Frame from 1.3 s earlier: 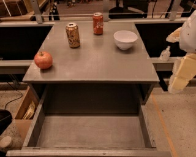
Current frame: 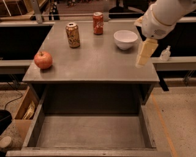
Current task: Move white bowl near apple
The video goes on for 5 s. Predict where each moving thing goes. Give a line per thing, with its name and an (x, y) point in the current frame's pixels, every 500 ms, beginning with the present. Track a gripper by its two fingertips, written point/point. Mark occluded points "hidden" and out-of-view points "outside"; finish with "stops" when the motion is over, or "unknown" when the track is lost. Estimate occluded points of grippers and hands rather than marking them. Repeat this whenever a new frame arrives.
white bowl: (126, 40) (126, 40) (126, 40) (126, 40) (129, 41) (131, 42) (131, 42) (131, 42) (129, 37) (126, 31) (123, 25)
robot gripper with yellow fingers: (139, 66)/(135, 24) (131, 62)/(126, 25) (131, 63)/(126, 32) (132, 66)/(128, 36) (132, 66)/(129, 38) (132, 64)/(129, 40) (131, 59)/(129, 47) (130, 56)/(129, 51) (129, 48)/(128, 43) (128, 37)/(127, 33) (126, 29)/(125, 25)

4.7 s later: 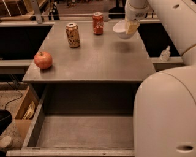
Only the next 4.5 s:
white bowl: (125, 29) (122, 25) (118, 27) (110, 31) (97, 34) (82, 42) (73, 53) (69, 59) (70, 60) (70, 61)
robot gripper with yellow fingers: (128, 33)/(127, 29) (126, 29)/(125, 25) (124, 32)/(123, 27) (119, 36)/(118, 30) (109, 40)/(107, 33) (93, 49)/(91, 43) (83, 60)/(80, 54) (77, 66)/(75, 61) (78, 67)/(76, 62) (78, 68)/(76, 62)

